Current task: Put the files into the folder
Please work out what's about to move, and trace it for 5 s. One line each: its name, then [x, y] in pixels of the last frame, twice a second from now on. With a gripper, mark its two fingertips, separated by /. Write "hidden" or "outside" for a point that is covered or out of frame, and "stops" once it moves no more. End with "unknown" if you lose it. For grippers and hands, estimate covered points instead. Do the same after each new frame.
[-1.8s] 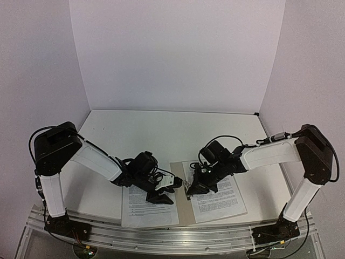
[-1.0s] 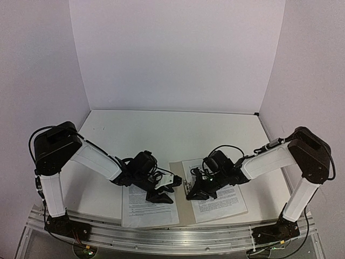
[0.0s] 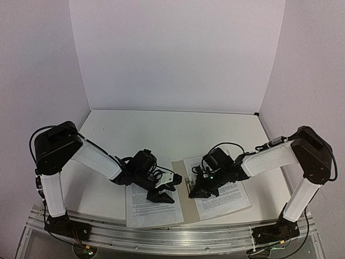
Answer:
robot's left gripper: [175, 190]/[174, 201] [186, 176]/[187, 186] [179, 167]/[183, 172] [181, 176]/[184, 180] stops

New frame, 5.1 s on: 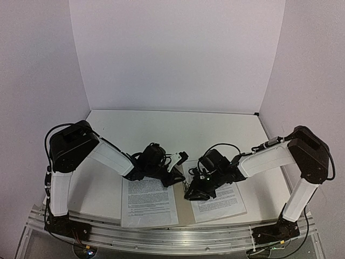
beige folder: [182, 192] [182, 192] [182, 192] [182, 192] [182, 192] [185, 188] [187, 184] [191, 185] [192, 185] [193, 184] [192, 182]
robot's left gripper: [181, 175]/[183, 179] [181, 176]/[184, 180] [185, 144]/[194, 155] [110, 168]/[126, 164] [112, 175]/[127, 169] [113, 177]/[127, 171] [121, 175]/[133, 169] [129, 174]/[140, 167] [131, 173]/[141, 167] [133, 170]/[143, 164] [144, 166]/[148, 162]
robot's right gripper: [186, 197]/[190, 198] [190, 192]/[196, 194] [220, 165]/[234, 170] [180, 175]/[193, 175] [184, 190]/[192, 188] [190, 187]/[192, 187] [193, 182]/[195, 182] [196, 181]/[197, 182] [199, 182]/[200, 182] [202, 177]/[203, 178] [197, 177]/[198, 178]

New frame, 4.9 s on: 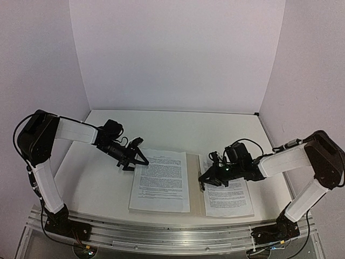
beige folder: [193, 183] [186, 177] [180, 173] [172, 169] [164, 165] [157, 169] [156, 171] [156, 172] [158, 172] [161, 172] [161, 172]
robot's left gripper: [142, 169]/[148, 164] [144, 161]/[145, 160] [140, 156]/[140, 156] [135, 152]/[136, 152] [140, 142]/[146, 140] [160, 147]/[169, 145] [153, 137]/[163, 136] [119, 165]/[125, 165] [122, 171]/[127, 173] [127, 173]/[131, 175] [122, 155]/[127, 156]
robot's right gripper: [200, 179]/[201, 179] [190, 168]/[196, 171] [225, 165]/[233, 167] [238, 178]/[239, 178] [211, 169]/[211, 170] [195, 168]/[195, 168] [197, 168]/[197, 168] [190, 165]/[192, 165] [186, 158]/[187, 158] [187, 156]/[188, 157] [203, 142]/[207, 142]

